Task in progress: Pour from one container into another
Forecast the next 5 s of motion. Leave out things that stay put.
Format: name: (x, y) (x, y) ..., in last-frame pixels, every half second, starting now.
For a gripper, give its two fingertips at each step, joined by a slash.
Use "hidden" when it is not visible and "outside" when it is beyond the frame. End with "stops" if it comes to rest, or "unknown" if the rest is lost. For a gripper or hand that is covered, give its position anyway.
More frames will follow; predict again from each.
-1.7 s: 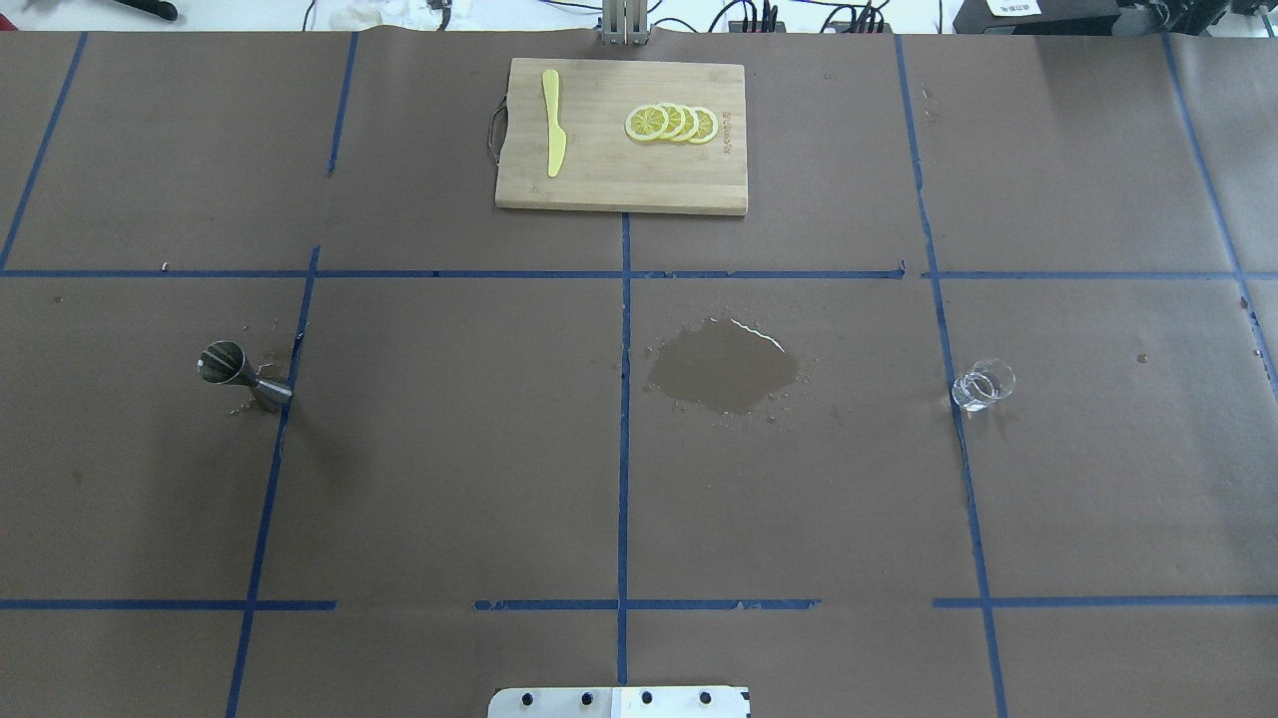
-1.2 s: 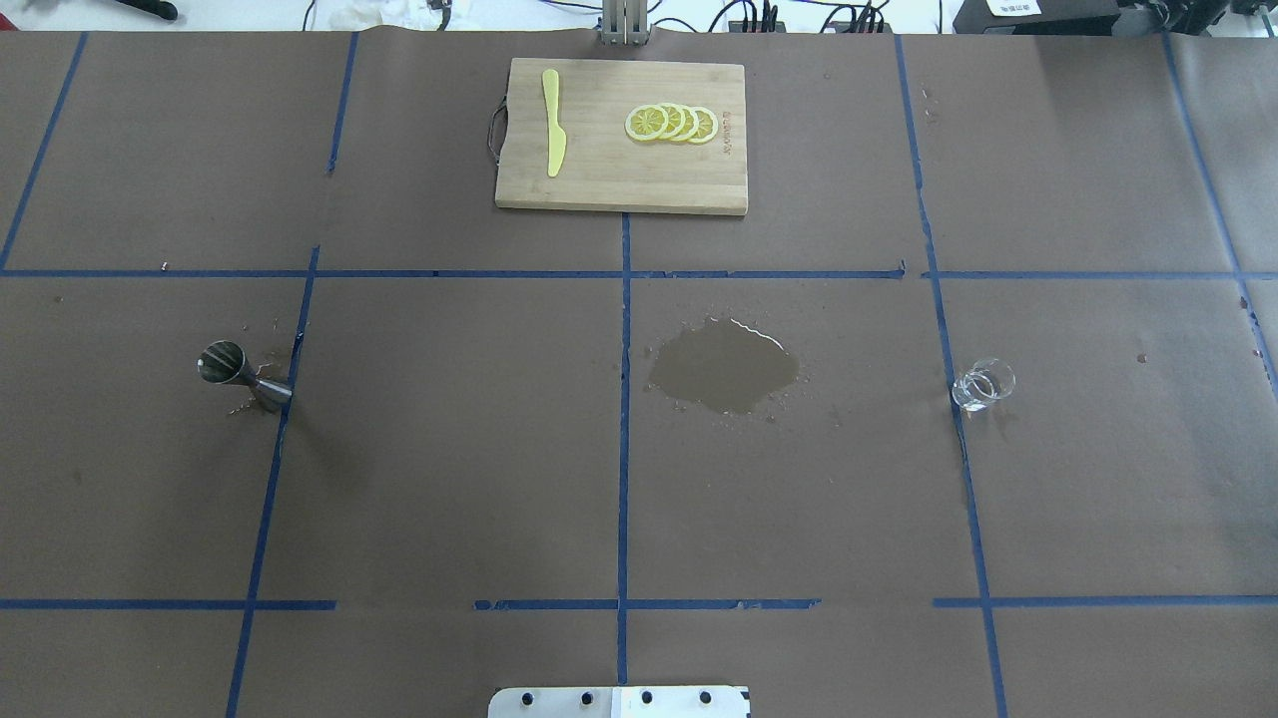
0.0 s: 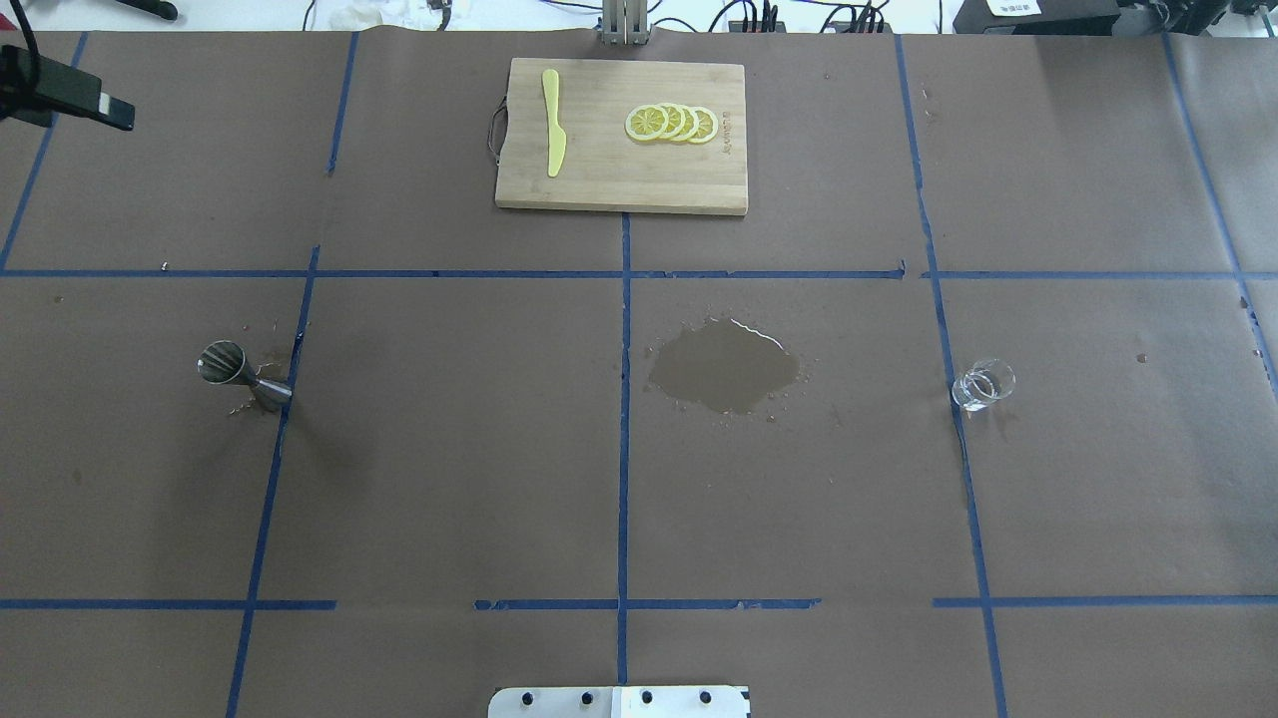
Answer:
robot's left gripper: (50, 119)/(124, 123) (14, 268)/(100, 275) (91, 384)/(182, 374) (188, 486)/(274, 464) (179, 479)/(263, 454) (191, 450)/(268, 423) (212, 437)/(289, 414) (213, 411)/(286, 392) (227, 383)/(290, 368) (233, 372)/(283, 361) (232, 366)/(275, 357)
robot's right gripper: outside outside outside outside (1220, 283)/outside (1163, 296)/(1257, 304) (1120, 306)/(1212, 318) (1113, 312)/(1205, 323) stops

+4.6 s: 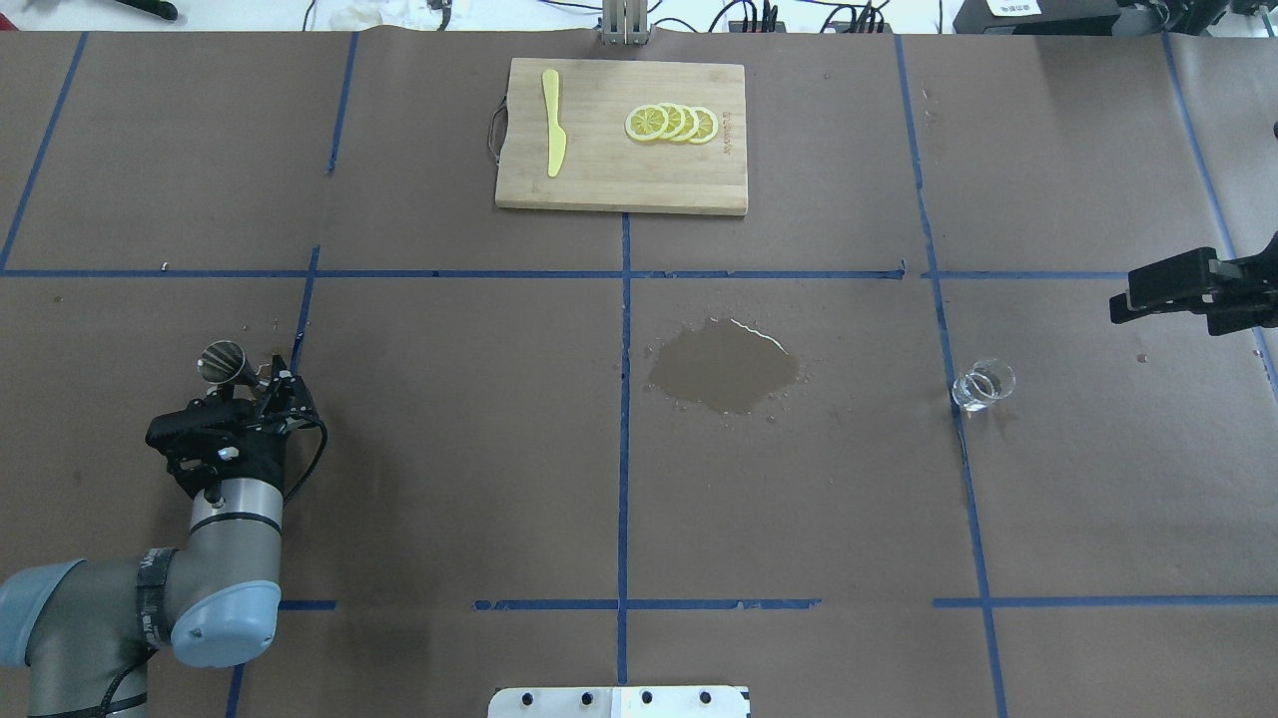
steel jigger: (244, 375) (244, 375) (246, 369) (256, 344) (276, 316) (292, 303) (293, 298) (304, 299) (305, 301) (302, 297) (299, 289)
robot's left gripper: (232, 370)/(280, 359) (232, 366)/(274, 357) (241, 363)/(269, 357) (258, 339)/(276, 334) (279, 310)/(298, 306) (298, 296)/(317, 293) (300, 288)/(319, 286) (310, 292)/(329, 291) (313, 295)/(332, 295) (309, 288)/(328, 288) (304, 275)/(323, 275)
robot's right gripper: (1113, 313)/(1204, 325) (1113, 314)/(1205, 325) (1113, 314)/(1205, 325) (1116, 308)/(1208, 318) (1110, 344)/(1200, 346) (1058, 363)/(1144, 357) (1012, 400)/(1095, 388) (1041, 410)/(1121, 397) (1022, 418)/(1101, 413) (980, 412)/(1055, 410) (957, 413)/(1030, 412)

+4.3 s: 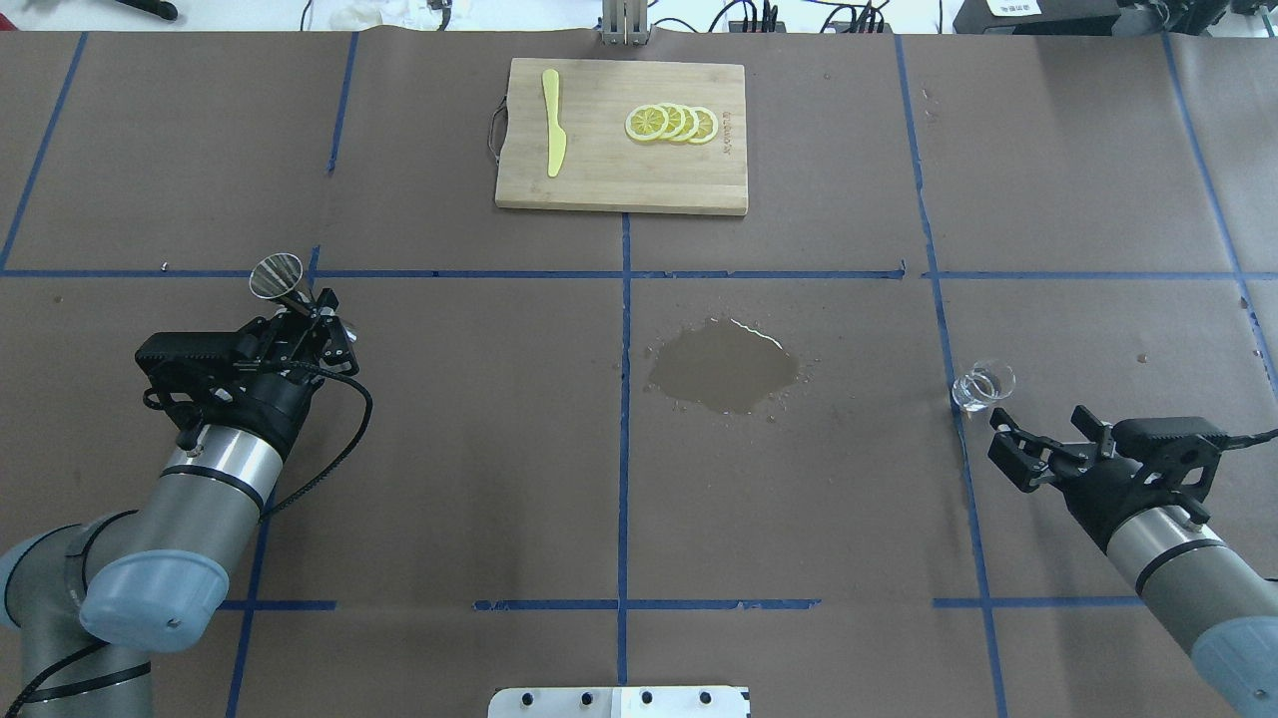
steel jigger: (304, 299) (300, 292) (297, 284) (294, 277) (294, 279) (294, 278) (293, 277) (292, 276) (293, 275) (295, 275) (315, 282)
small clear glass cup: (983, 385) (983, 385) (983, 385) (983, 385) (983, 385) (983, 385) (983, 385) (983, 385) (982, 382) (981, 375) (979, 350)
robot's right gripper: (994, 413)/(1069, 411) (959, 413)/(1032, 411) (949, 413)/(1021, 411) (945, 406)/(1018, 403) (944, 403)/(1017, 399) (949, 390)/(1022, 388) (933, 378)/(1006, 376) (930, 376)/(1003, 373) (938, 372)/(1004, 369) (953, 361)/(993, 359) (954, 334)/(994, 331)

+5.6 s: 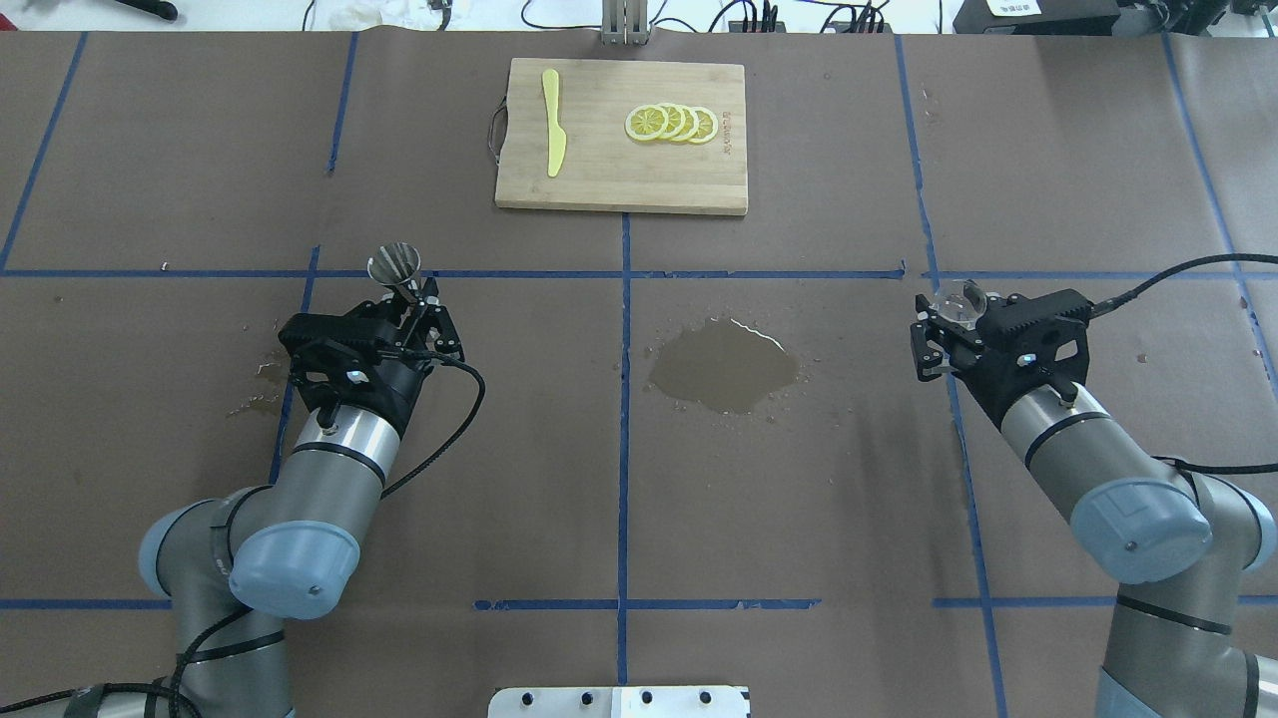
steel jigger: (411, 285) (479, 307) (526, 332) (555, 330) (592, 325) (632, 317) (661, 314) (686, 313) (695, 316) (708, 317) (720, 317)
small clear glass cup: (952, 307) (865, 284) (810, 277) (798, 279) (787, 276) (778, 278) (774, 278) (770, 275) (765, 243) (772, 220) (778, 216)
robot's left gripper: (412, 280)/(431, 281) (487, 305)/(506, 307) (532, 335)/(550, 339) (557, 333)/(575, 340) (589, 323)/(607, 332) (627, 318)/(644, 327) (660, 310)/(676, 319) (679, 314)/(695, 324) (691, 318)/(707, 327) (704, 321)/(720, 331) (717, 320)/(733, 330)
robot's right gripper: (916, 299)/(958, 286) (829, 278)/(870, 261) (780, 275)/(820, 255) (769, 278)/(809, 256) (757, 278)/(797, 251) (748, 285)/(789, 257) (746, 287)/(786, 257) (741, 285)/(780, 253) (734, 252)/(773, 218) (747, 231)/(785, 195) (755, 228)/(790, 188)

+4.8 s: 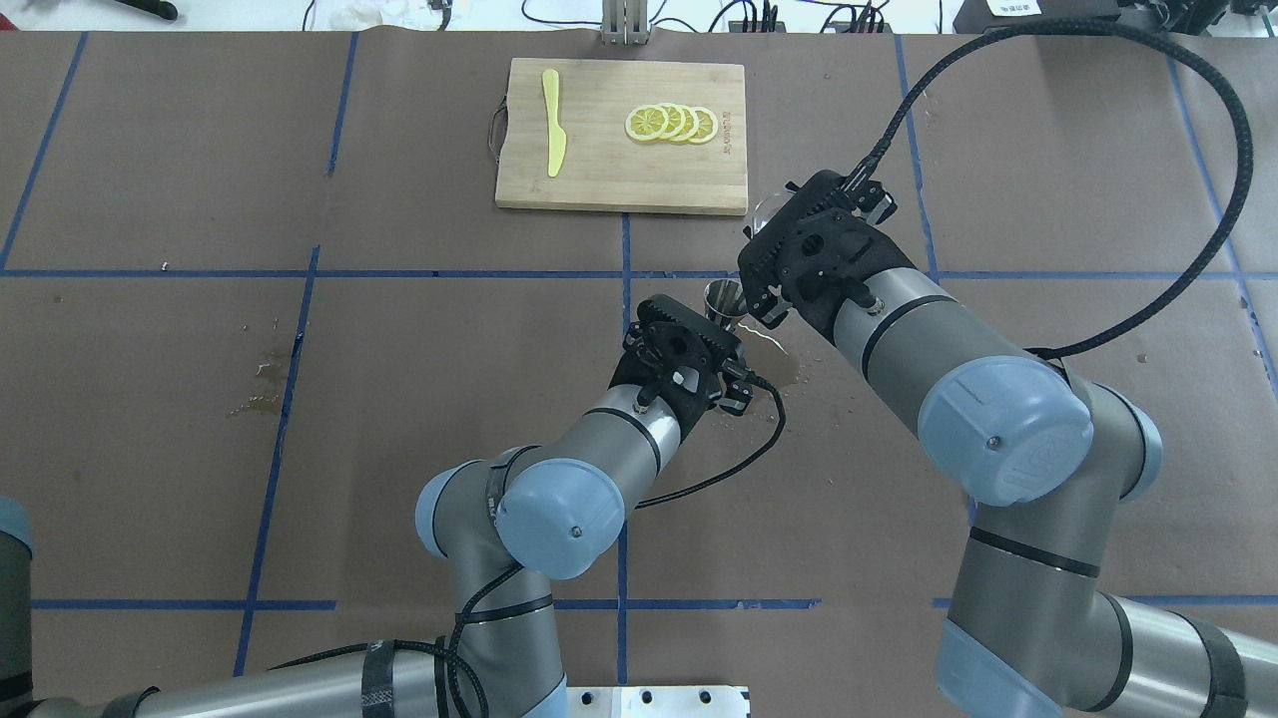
robot's right gripper: (750, 229)/(787, 191) (762, 230)/(796, 189) (766, 232)/(798, 190) (763, 238)/(794, 195) (761, 241)/(788, 196) (754, 241)/(777, 194) (752, 241)/(772, 193) (758, 235)/(775, 187) (756, 232)/(771, 183) stops

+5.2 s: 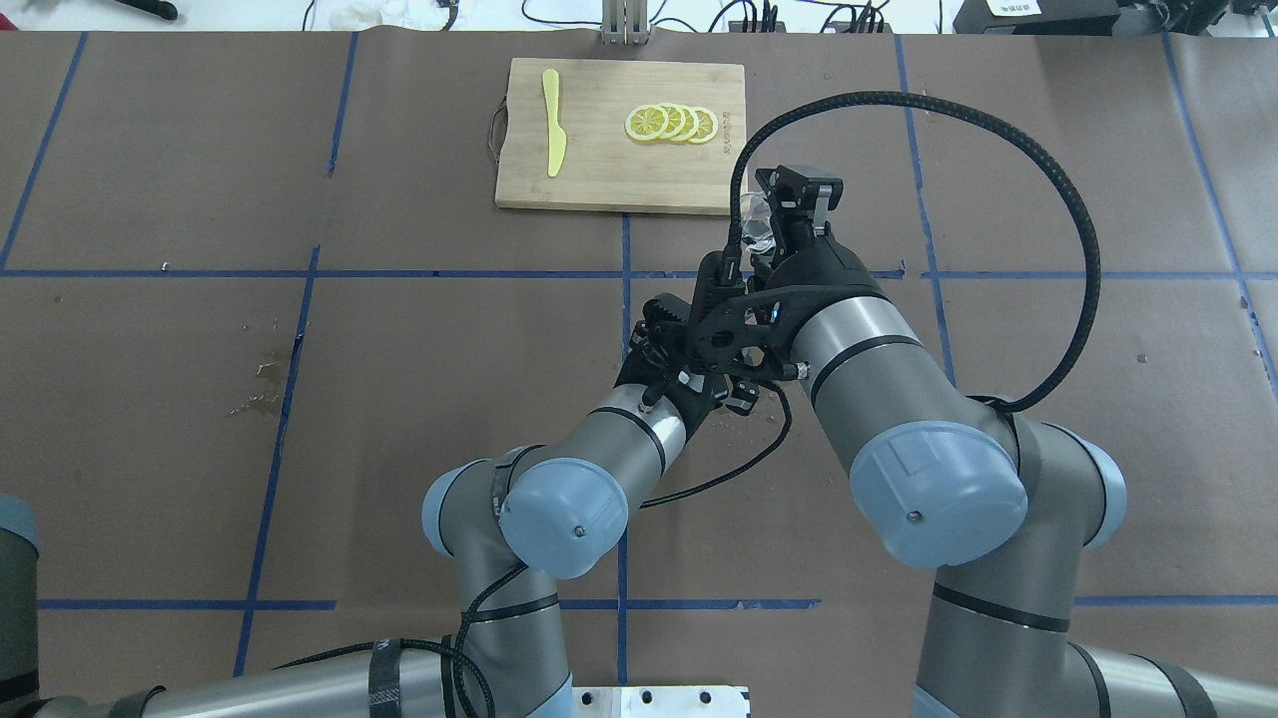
steel jigger: hidden hidden hidden hidden hidden hidden (606, 248) (481, 240) (367, 244) (266, 262) (182, 277)
small clear glass cup: (755, 219) (751, 217) (753, 212) (762, 204) (793, 207) (823, 211) (853, 217) (880, 236) (913, 253) (951, 270) (983, 283)
robot's left gripper: (723, 319)/(739, 329) (724, 319)/(740, 328) (724, 316)/(740, 326) (722, 312)/(738, 322) (721, 305)/(738, 315) (693, 292)/(710, 301) (610, 235)/(627, 242) (476, 217)/(494, 220) (353, 237)/(371, 237) (232, 258)/(250, 256) (184, 273)/(201, 268)
robot's right gripper: (749, 222)/(761, 174) (741, 220)/(756, 172) (739, 217)/(760, 168) (745, 206)/(771, 158) (761, 196)/(799, 154) (782, 198)/(832, 171) (817, 199)/(869, 183) (844, 216)/(895, 206) (895, 254)/(943, 252) (931, 261)/(979, 261) (948, 271)/(991, 273)

